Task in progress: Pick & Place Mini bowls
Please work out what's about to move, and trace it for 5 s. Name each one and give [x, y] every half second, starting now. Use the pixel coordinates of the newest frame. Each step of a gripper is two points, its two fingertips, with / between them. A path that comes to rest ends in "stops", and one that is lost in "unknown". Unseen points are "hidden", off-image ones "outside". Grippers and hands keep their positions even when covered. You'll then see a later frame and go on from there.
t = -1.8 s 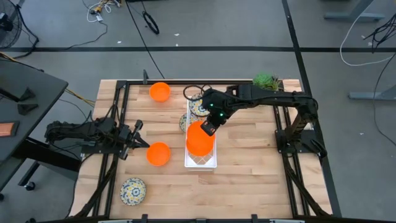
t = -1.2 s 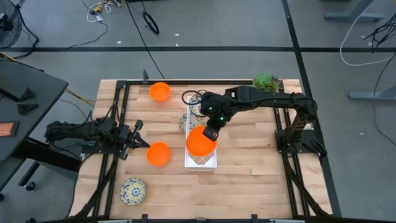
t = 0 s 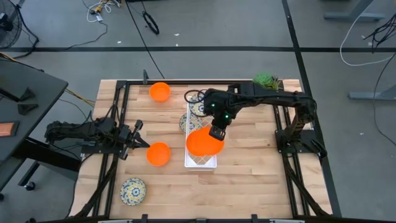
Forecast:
orange mini bowl: [210, 141] [209, 139] [203, 136] [201, 137] [201, 139] stops
robot's right gripper: [213, 130]/[213, 130] [212, 128]/[212, 128] [207, 125]/[207, 125] [206, 127]/[206, 127] [205, 130]/[205, 130] [204, 131]/[204, 131] [204, 130]/[204, 130] [203, 132]/[204, 128] [204, 132]/[206, 126] [204, 130]/[206, 126] [209, 128]/[209, 127]

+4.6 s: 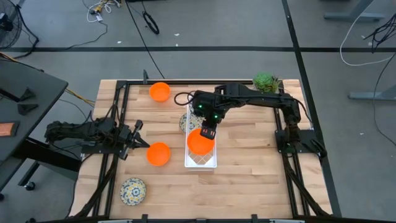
robot's right gripper: [204, 129]/[206, 125] [212, 127]/[212, 127] [234, 118]/[234, 118] [250, 107]/[250, 107] [267, 101]/[267, 101] [278, 100]/[278, 100] [290, 103]/[290, 102] stops

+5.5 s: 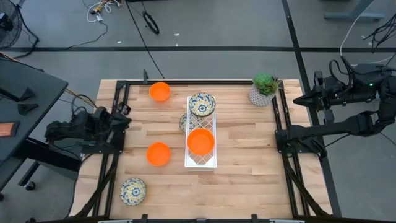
robot's left gripper: [130, 120]/[130, 120] [108, 97]/[108, 98] [115, 77]/[115, 78] [132, 66]/[133, 67] [141, 60]/[142, 61] [153, 68]/[153, 68] [159, 69]/[159, 71] [161, 75]/[163, 80] [155, 80]/[158, 88] [157, 87]/[160, 94] [158, 92]/[160, 99]

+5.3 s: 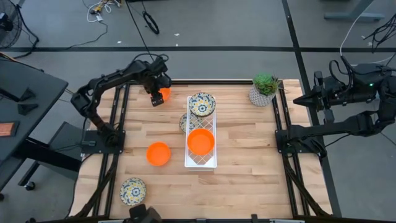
orange mini bowl: [160, 92] [160, 92] [160, 92] [160, 92] [159, 92] [157, 91] [157, 83] [158, 75] [158, 66] [169, 83] [179, 101]
robot's left gripper: [158, 94]/[160, 100] [161, 95]/[163, 101] [162, 98]/[164, 104] [163, 100]/[164, 102] [163, 100]/[163, 101] [159, 98]/[160, 98] [156, 95]/[156, 95] [156, 88]/[156, 88] [160, 78]/[160, 78] [168, 84]/[168, 84] [174, 110]/[174, 110]

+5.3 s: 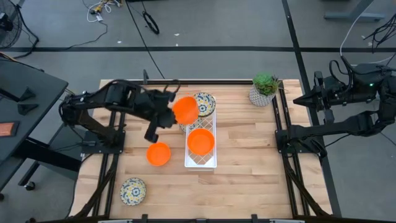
orange mini bowl: [185, 111] [190, 129] [195, 137] [198, 137] [200, 136] [200, 136] [201, 137] [201, 138] stops
robot's left gripper: [176, 123]/[176, 123] [179, 142]/[179, 142] [180, 143]/[180, 143] [187, 140]/[187, 140] [188, 143]/[188, 143] [189, 145]/[189, 145] [190, 145]/[189, 145] [190, 143]/[189, 143] [190, 145]/[189, 145] [192, 143]/[187, 146] [190, 144]/[185, 148]

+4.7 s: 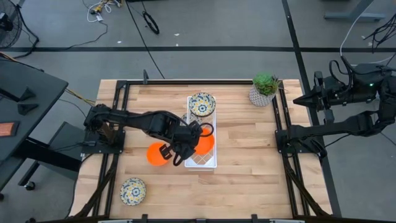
robot's left gripper: [192, 143]/[187, 147] [186, 144]/[182, 148] [173, 139]/[169, 144] [168, 139]/[163, 143] [169, 136]/[164, 139] [173, 134]/[169, 137] [173, 129]/[169, 132] [173, 127]/[170, 130] [173, 123]/[171, 127] [173, 121]/[171, 125] [177, 123]/[174, 127]

